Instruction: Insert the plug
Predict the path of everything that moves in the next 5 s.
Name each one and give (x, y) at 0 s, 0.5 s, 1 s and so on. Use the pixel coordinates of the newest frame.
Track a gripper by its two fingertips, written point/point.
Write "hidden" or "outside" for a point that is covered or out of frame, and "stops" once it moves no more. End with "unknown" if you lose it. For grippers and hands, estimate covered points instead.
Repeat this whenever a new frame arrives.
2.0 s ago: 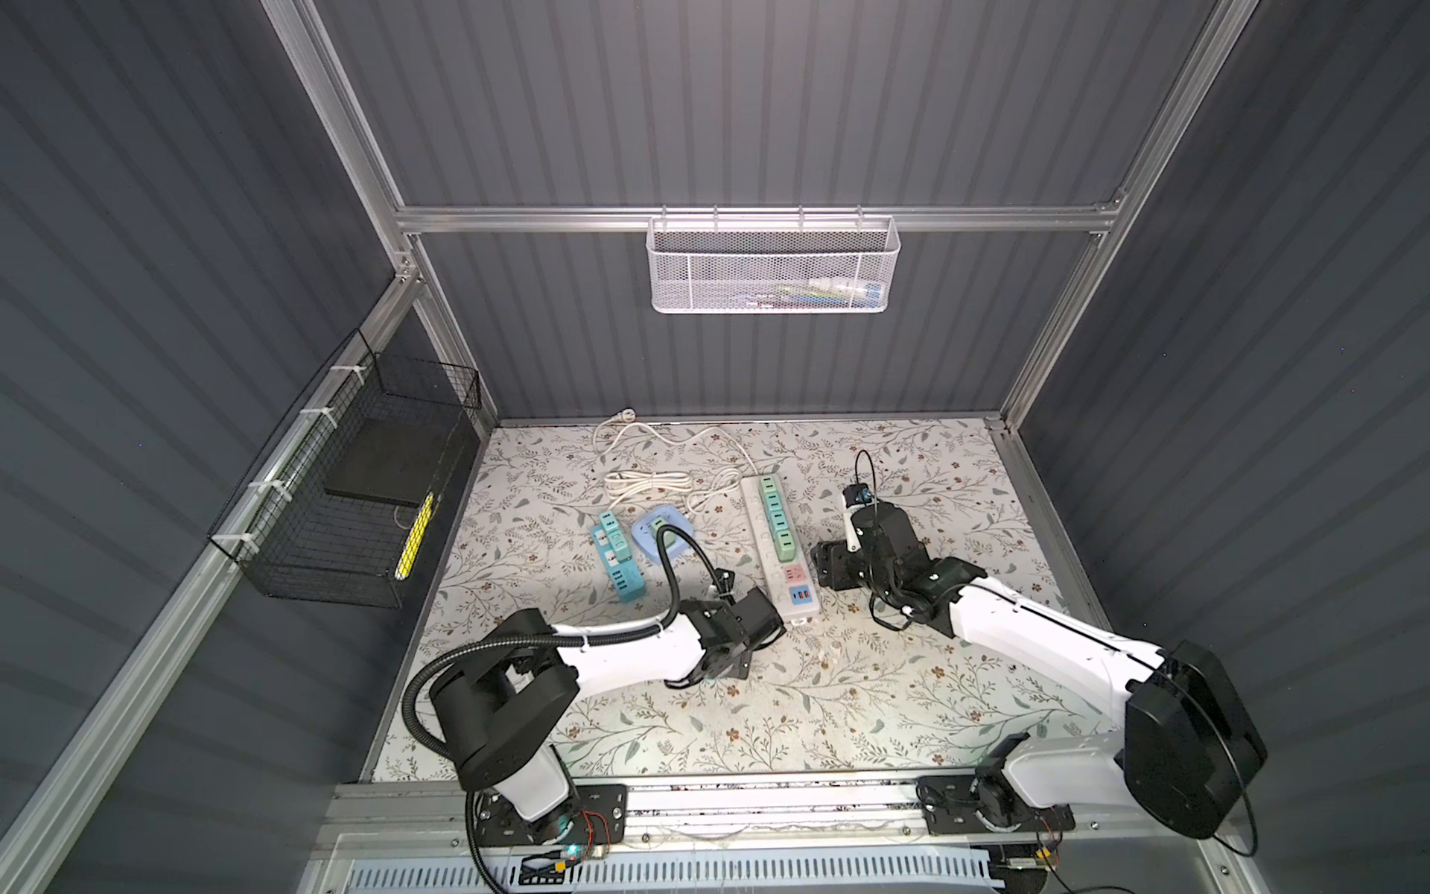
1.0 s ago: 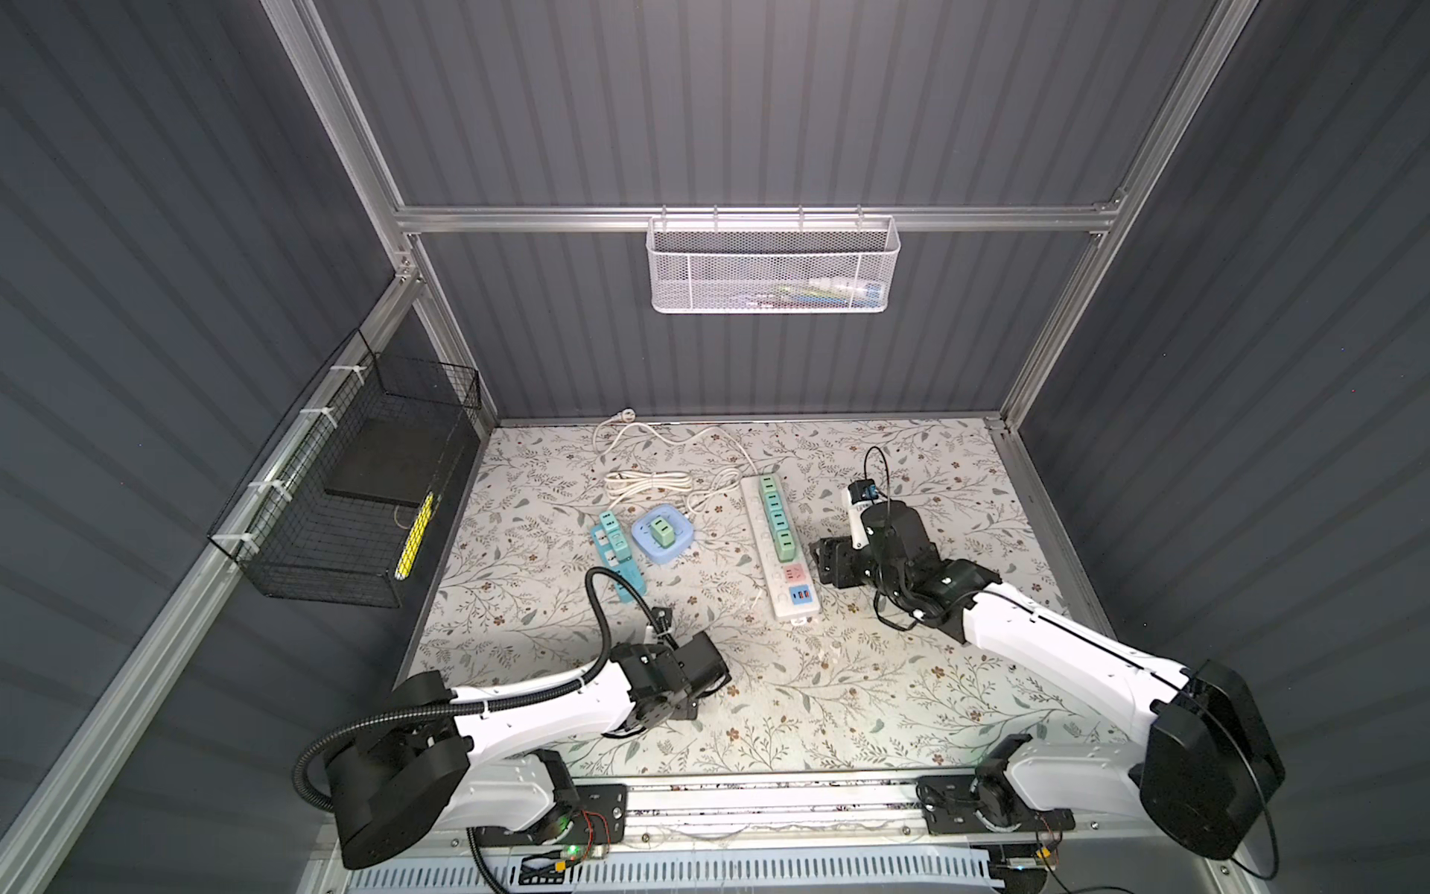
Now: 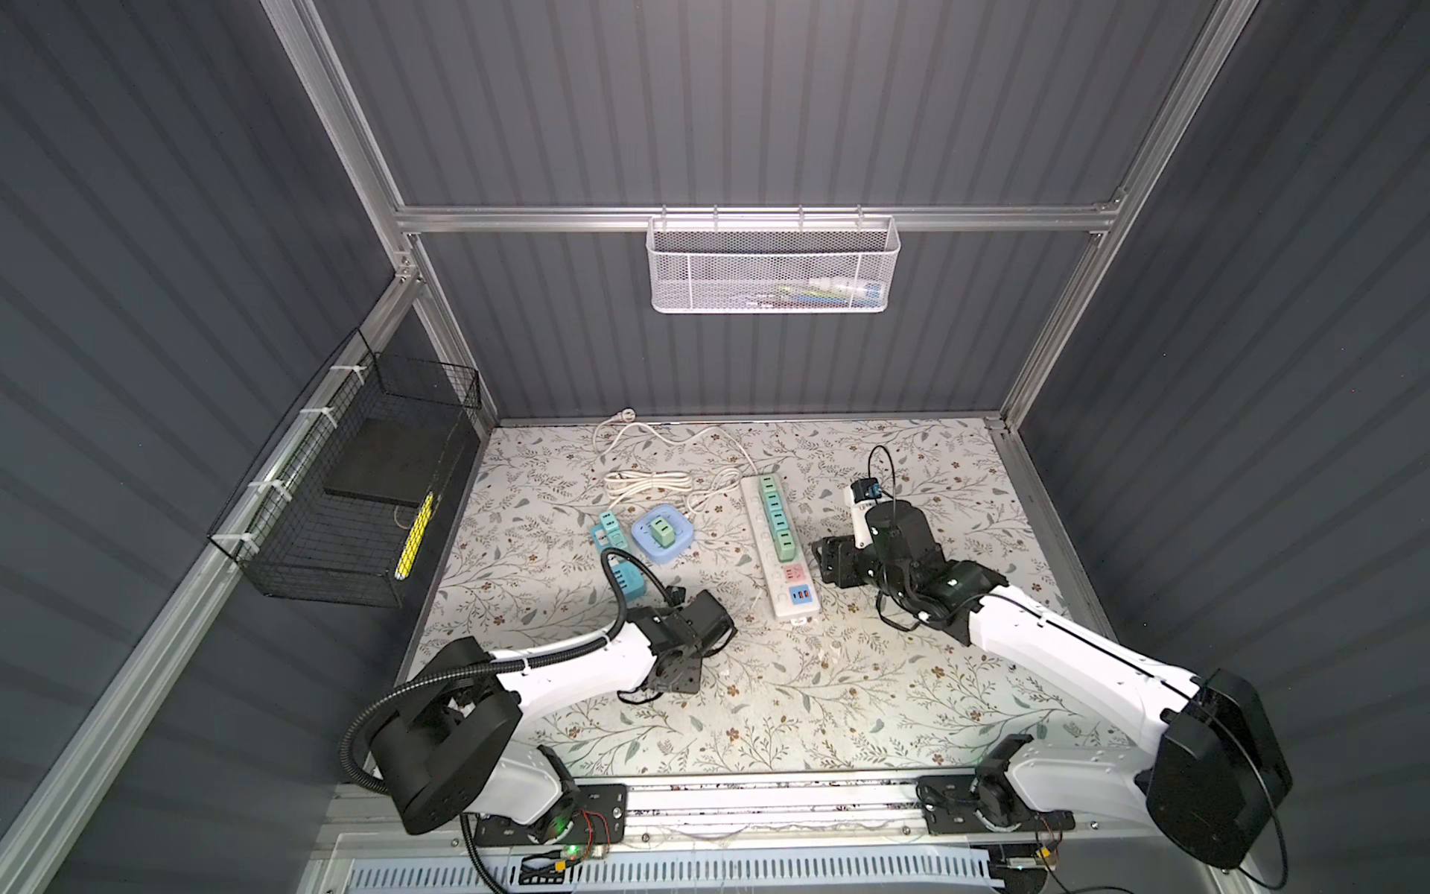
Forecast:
small teal plug: hidden hidden hidden hidden (764, 610) (775, 601) (783, 591) (791, 580) (798, 569) stops
robot's left gripper: (652, 670)/(685, 673) (681, 663)/(705, 670) (728, 647)/(763, 666) (731, 655)/(754, 668) (741, 627)/(762, 641) (766, 588)/(785, 605) (770, 585)/(790, 603) (708, 566)/(762, 592) (597, 622)/(655, 603) stops
robot's right gripper: (814, 547)/(852, 542) (815, 547)/(853, 542) (825, 550)/(865, 545) (825, 552)/(863, 547) (814, 574)/(847, 568) (786, 592)/(809, 583) (771, 586)/(780, 583) (777, 571)/(785, 568) (795, 562)/(807, 559) stops

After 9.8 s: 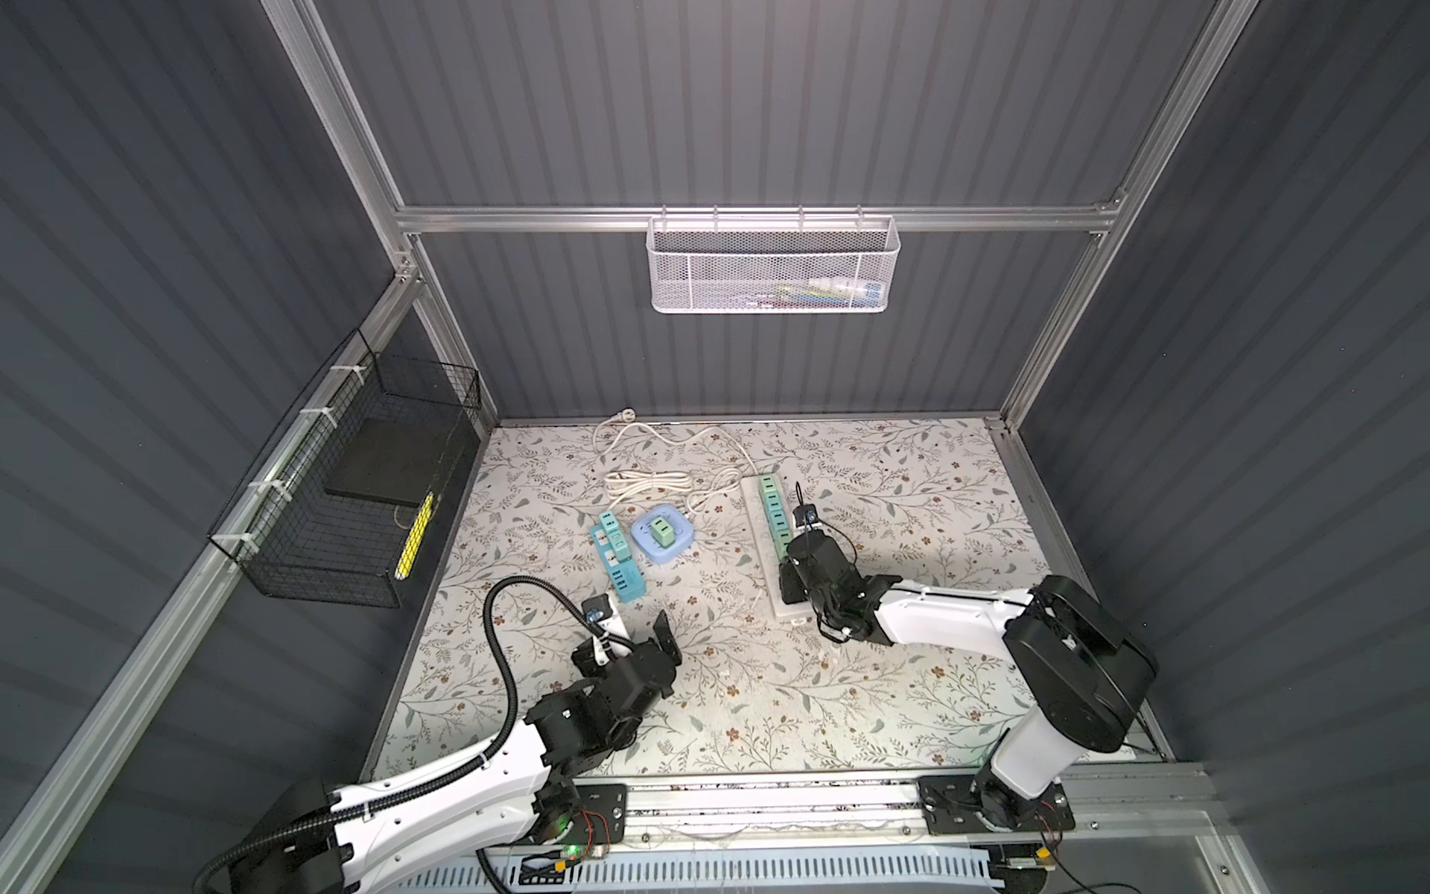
teal power strip: (617, 557) (617, 557) (617, 557) (617, 557) (617, 557) (617, 557) (617, 557) (629, 554) (664, 544) stops
light blue square socket: (661, 532) (661, 532) (661, 532) (661, 532) (661, 532) (661, 532) (661, 532) (668, 529) (688, 520) stops
robot's left gripper: (607, 631)/(664, 615) (607, 629)/(664, 613) (605, 632)/(662, 616) (605, 609)/(664, 594) (598, 610)/(660, 596) (573, 598)/(631, 574) (572, 571)/(573, 570) (595, 565)/(596, 564) (648, 548)/(649, 547) (583, 514)/(634, 491) (552, 535)/(608, 528)
robot's right gripper: (785, 562)/(798, 559) (784, 564)/(798, 562) (781, 561)/(795, 559) (779, 530)/(810, 525) (785, 550)/(814, 545) (788, 548)/(823, 543) (797, 544)/(837, 536) (825, 543)/(867, 538) (842, 535)/(886, 532) (855, 517)/(911, 516) (882, 512)/(935, 514)

